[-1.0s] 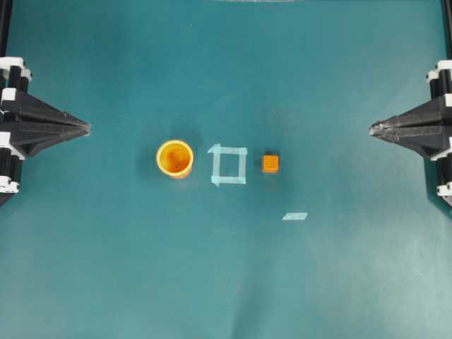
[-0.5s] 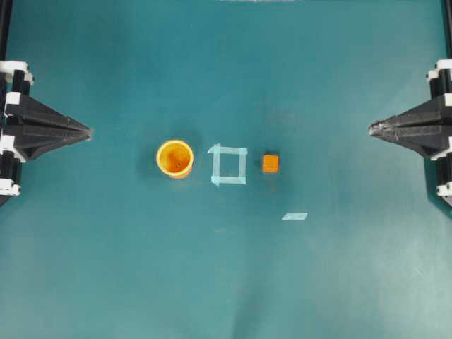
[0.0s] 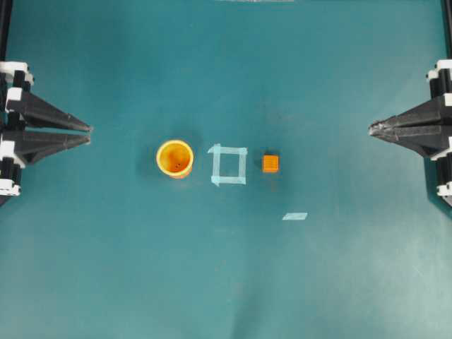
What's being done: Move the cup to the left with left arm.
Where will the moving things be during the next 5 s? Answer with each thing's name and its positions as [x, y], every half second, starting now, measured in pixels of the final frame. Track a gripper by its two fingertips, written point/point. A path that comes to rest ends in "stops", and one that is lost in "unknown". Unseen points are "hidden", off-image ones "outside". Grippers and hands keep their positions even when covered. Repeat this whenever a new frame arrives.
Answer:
orange cup: [174, 159] [174, 159] [174, 159] [174, 159] [174, 159] [174, 159] [175, 159] [179, 158] [180, 156] [164, 155] [135, 154]
left gripper: [93, 129]/[90, 139] [96, 120]/[92, 156] [107, 127]/[104, 165] [139, 139]/[137, 174] [147, 143]/[147, 178] [162, 145]/[165, 180] [175, 142]/[179, 179] [185, 142]/[189, 179] [185, 141]/[189, 178] [170, 140]/[172, 176] [143, 139]/[145, 175]

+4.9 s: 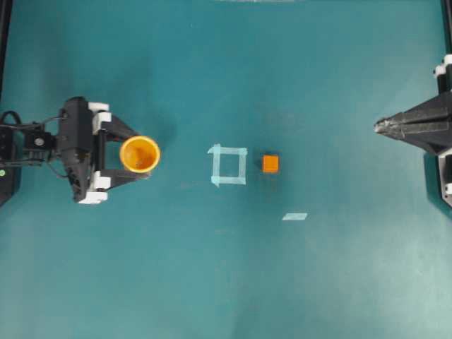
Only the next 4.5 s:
orange cup: [140, 154] [106, 152] [81, 151] [74, 151] [74, 151] [74, 152] [74, 152] [75, 155] stops
left gripper: [148, 139]/[150, 175] [116, 136]/[117, 173] [92, 134]/[93, 171] [85, 134]/[86, 171] [85, 135]/[87, 172] [85, 135]/[87, 172] [86, 136]/[87, 173] [86, 139]/[87, 176] stops

